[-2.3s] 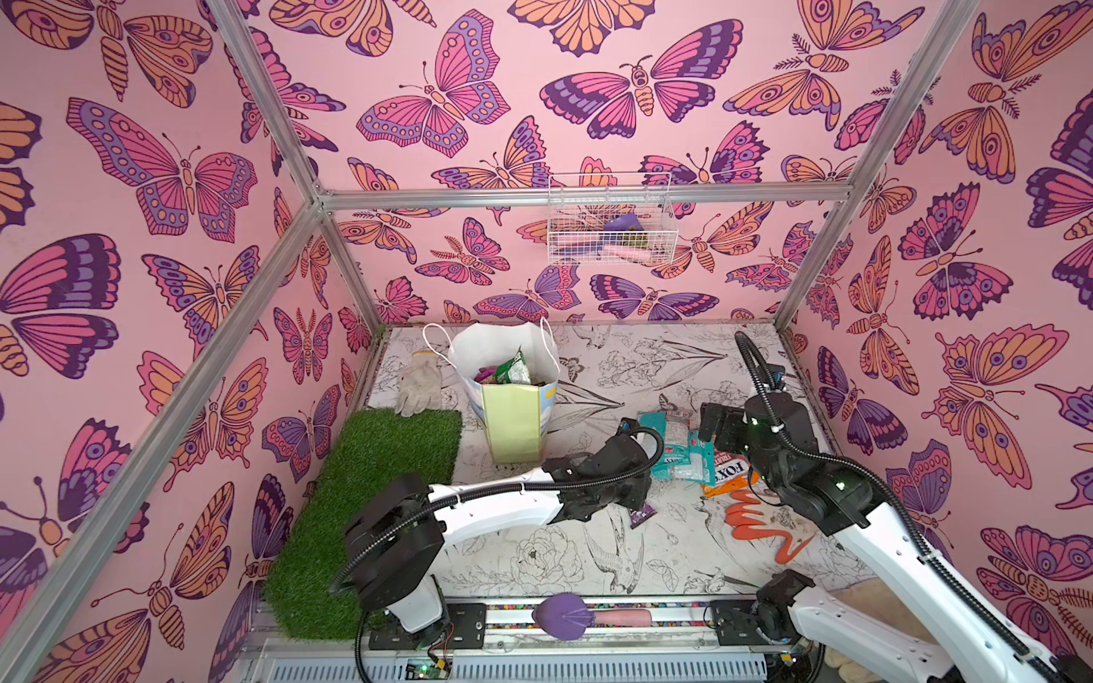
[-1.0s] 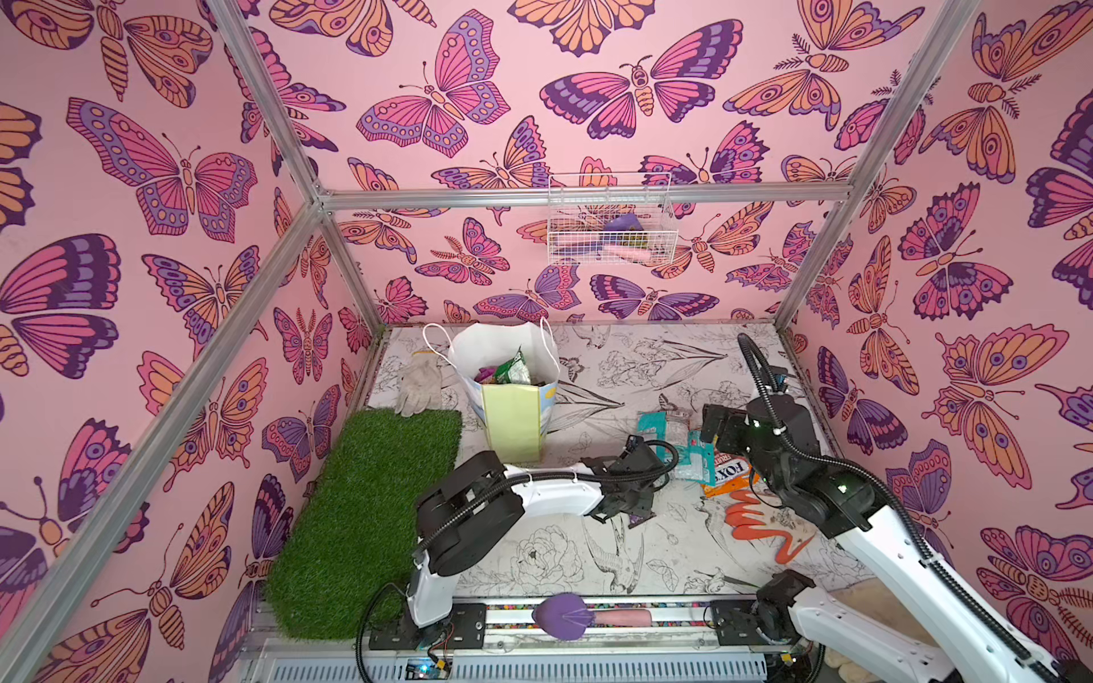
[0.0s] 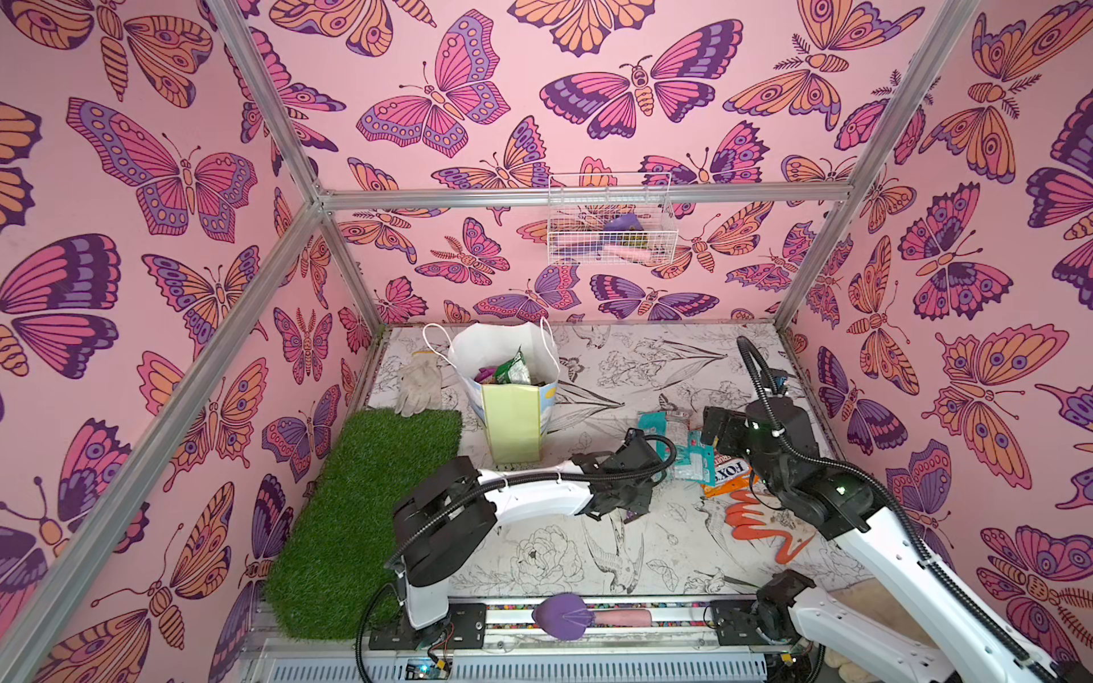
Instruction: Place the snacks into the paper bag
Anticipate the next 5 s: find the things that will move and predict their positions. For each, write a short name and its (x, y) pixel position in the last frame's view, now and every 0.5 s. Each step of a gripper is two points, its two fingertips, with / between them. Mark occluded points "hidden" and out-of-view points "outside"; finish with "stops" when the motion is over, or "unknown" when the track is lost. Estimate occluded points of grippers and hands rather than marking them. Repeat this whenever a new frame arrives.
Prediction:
brown and purple M&M's packet: (634, 499) hidden hidden (627, 406) (610, 386) (582, 371) (557, 357) (535, 348) (524, 350) (516, 353) (514, 358)
left gripper: (640, 500)/(642, 507) (637, 478)/(640, 485) (632, 449)/(637, 454) (622, 422)/(627, 427) (605, 398)/(610, 403) (578, 382)/(584, 386) (554, 368)/(561, 372) (531, 359)/(538, 362) (519, 356)/(526, 360) (511, 355)/(517, 359) (507, 358)/(514, 361)
right gripper: (704, 408)/(719, 408) (705, 412)/(719, 410) (707, 412)/(721, 412) (707, 413)/(721, 412) (707, 413)/(721, 413) (695, 417)/(707, 413) (682, 421)/(694, 414) (668, 425)/(681, 417) (657, 428)/(674, 419) (647, 432)/(668, 422) (640, 434)/(663, 424)

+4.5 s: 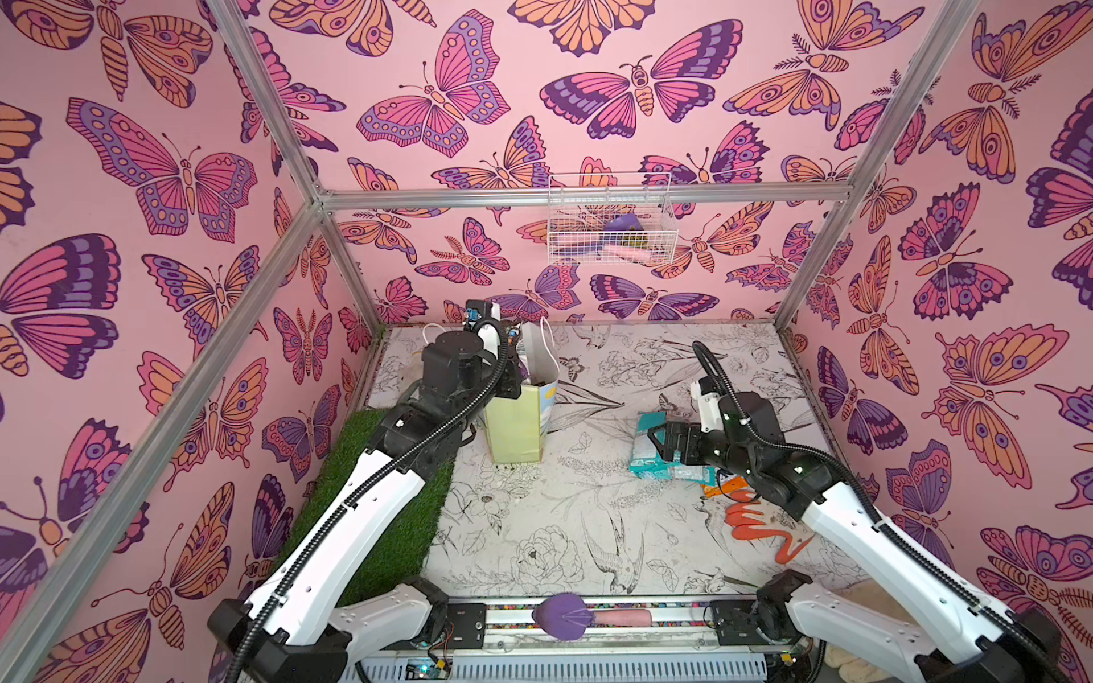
left gripper: (511, 355)/(517, 359) (507, 358)/(514, 361) (506, 361)/(512, 364) (506, 364)/(513, 368) (507, 367)/(516, 370) (502, 364)/(515, 369) (499, 357)/(515, 365) (498, 347)/(516, 354) (495, 349)/(520, 352) (500, 367)/(534, 373) (513, 393)/(547, 401)

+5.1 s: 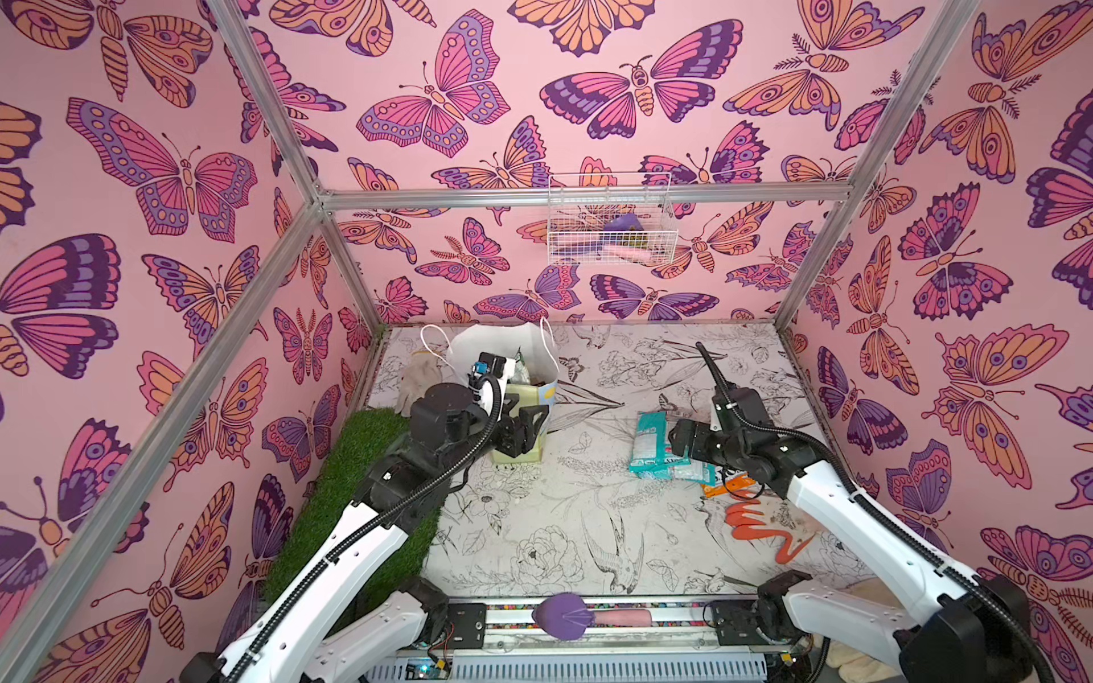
teal snack pouch: (659, 442) (659, 442) (659, 442) (659, 442) (657, 442) (654, 442) (651, 441) (659, 437) (663, 432) (663, 422) (660, 408)
left gripper: (516, 398)/(550, 406) (527, 418)/(559, 430) (534, 435)/(564, 446) (538, 448)/(567, 458) (537, 453)/(566, 462) (536, 458)/(565, 466) (535, 463)/(564, 471) stops
right gripper: (668, 435)/(681, 420) (668, 436)/(680, 420) (665, 439)/(675, 421) (662, 442)/(672, 423) (659, 445)/(669, 425) (659, 447)/(669, 427) (664, 447)/(671, 429) (668, 439)/(673, 430) (669, 432)/(675, 425) (671, 422)/(676, 415) (671, 408)/(676, 401)

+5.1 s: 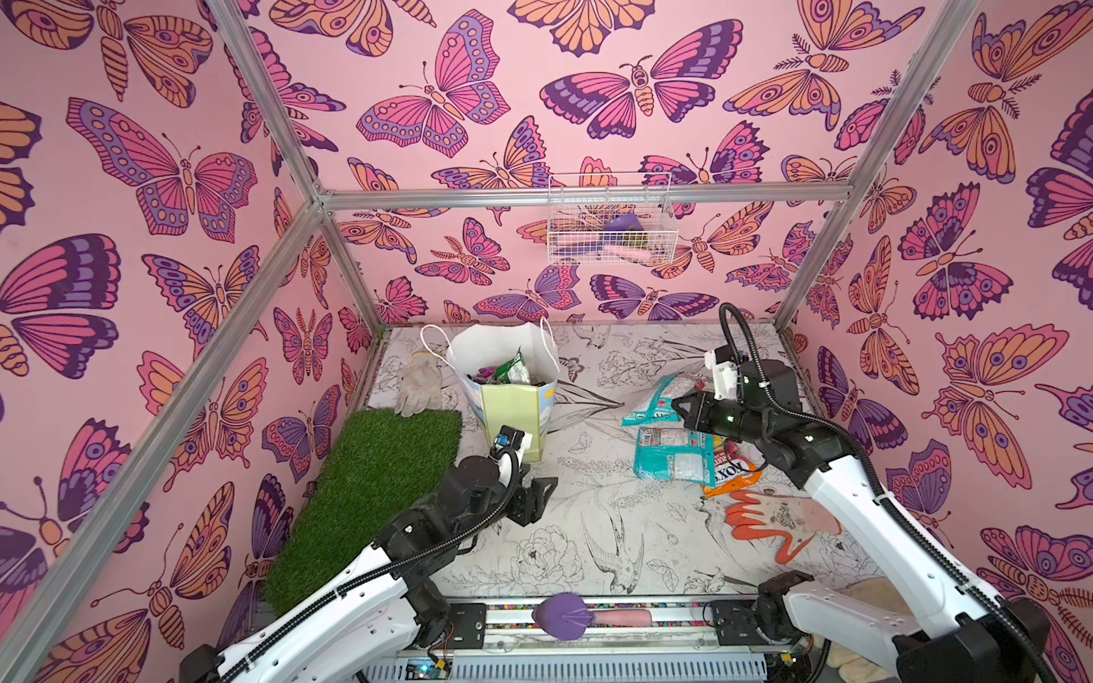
teal snack pouch: (659, 405) (655, 396) (649, 385) (638, 374) (626, 365) (615, 356) (601, 346) (582, 337) (565, 333) (547, 334) (535, 337)
left gripper: (529, 468)/(558, 478) (528, 468)/(557, 480) (527, 468)/(556, 480) (526, 468)/(555, 482) (525, 468)/(554, 483) (521, 469)/(549, 486) (519, 470)/(548, 487) (517, 472)/(546, 488) (515, 473)/(543, 489) stops
right gripper: (671, 405)/(676, 398) (668, 396)/(674, 391) (662, 385)/(667, 380) (651, 374)/(657, 369) (638, 365)/(645, 360) (626, 357)/(632, 352) (610, 348)/(617, 343) (590, 339)/(597, 334) (570, 334)/(577, 330) (551, 333)/(557, 330) (537, 334)/(544, 331)

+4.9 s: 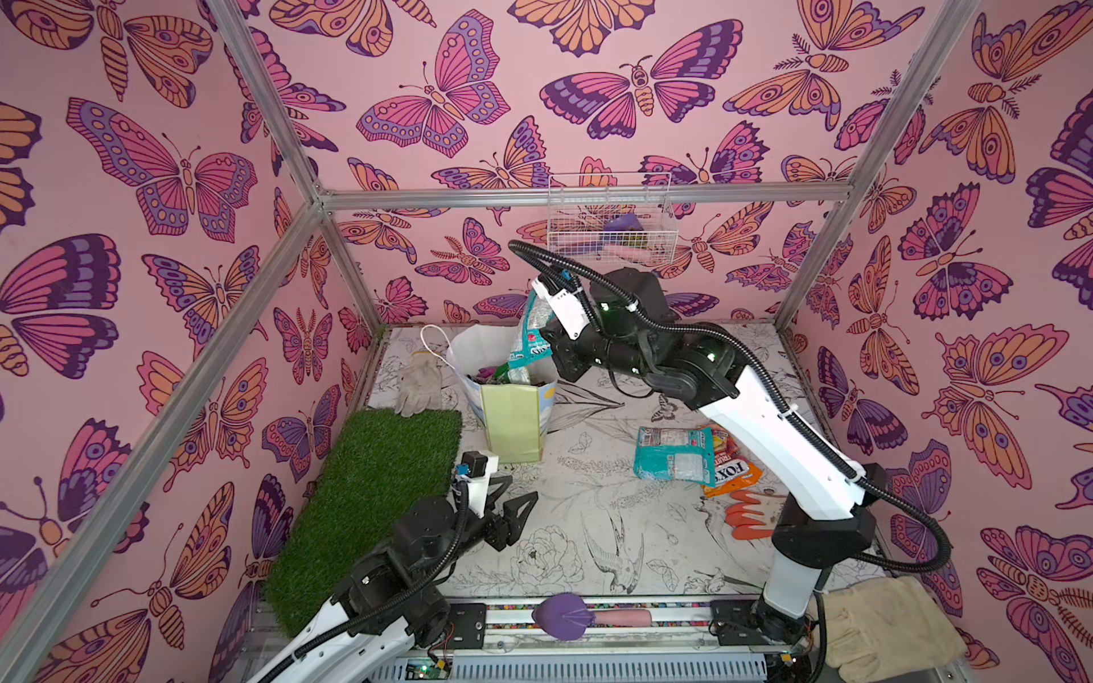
teal snack pouch: (536, 336) (528, 341) (525, 350) (522, 357) (521, 363) (519, 369) stops
right gripper: (540, 333)/(546, 330) (528, 340)/(535, 336) (522, 348)/(528, 345) (517, 355)/(524, 351) (514, 361)/(521, 358) (511, 366)/(519, 361) (510, 368)/(521, 361) (508, 371)/(525, 360) (509, 373)/(530, 359) (519, 376)/(539, 359) (529, 379)/(548, 360)

